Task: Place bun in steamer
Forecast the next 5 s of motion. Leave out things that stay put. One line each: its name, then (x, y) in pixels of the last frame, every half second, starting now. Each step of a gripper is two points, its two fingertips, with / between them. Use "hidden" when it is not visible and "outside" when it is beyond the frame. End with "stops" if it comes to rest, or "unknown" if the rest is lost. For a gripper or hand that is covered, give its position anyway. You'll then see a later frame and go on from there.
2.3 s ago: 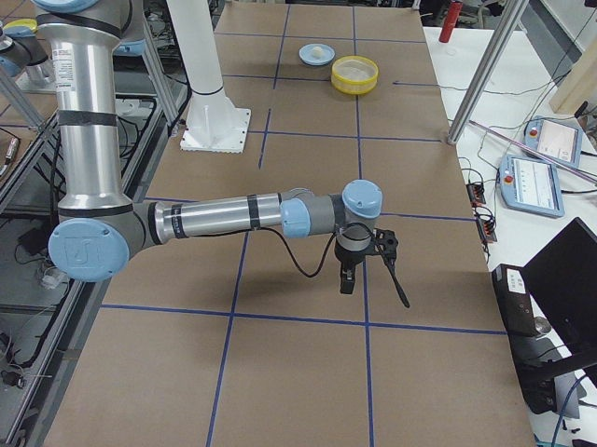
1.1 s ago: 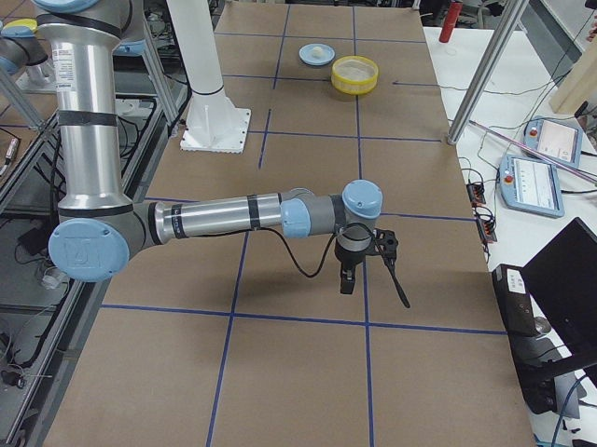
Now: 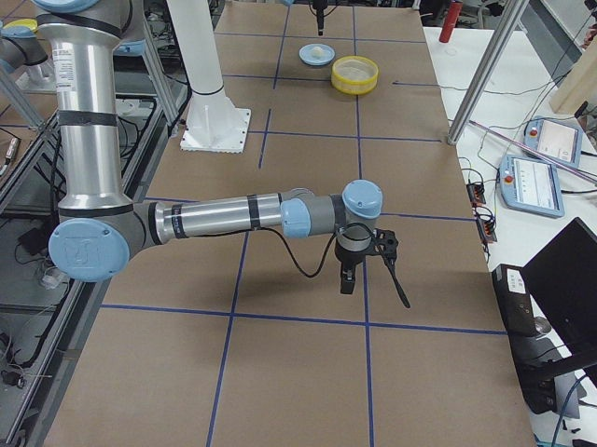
white bun: (316, 51) (316, 51) (316, 51) (316, 51) (316, 51) (316, 51) (316, 50) (317, 44) (330, 47) (344, 51) (356, 56)
robot's left gripper: (319, 33)/(320, 41) (316, 45)/(317, 52) (315, 48)/(316, 57) (316, 51)/(315, 59) (316, 54)/(316, 59) (316, 56)/(316, 58) (316, 55)/(316, 57) (316, 48)/(316, 50) (336, 37)/(336, 39) (352, 43)/(353, 45) (354, 60)/(354, 62)

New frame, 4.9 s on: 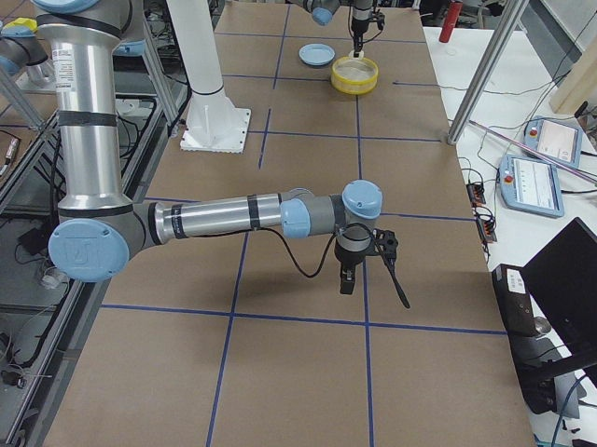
white bun: (356, 55) (354, 64) (353, 72) stops
robot's left gripper: (355, 58)/(355, 60) (352, 67)/(353, 70) (351, 73)/(351, 76) (351, 70)/(351, 78) (359, 53)/(361, 64) (370, 9)/(369, 19) outside/(357, 6) (341, 2)/(338, 10) outside stops

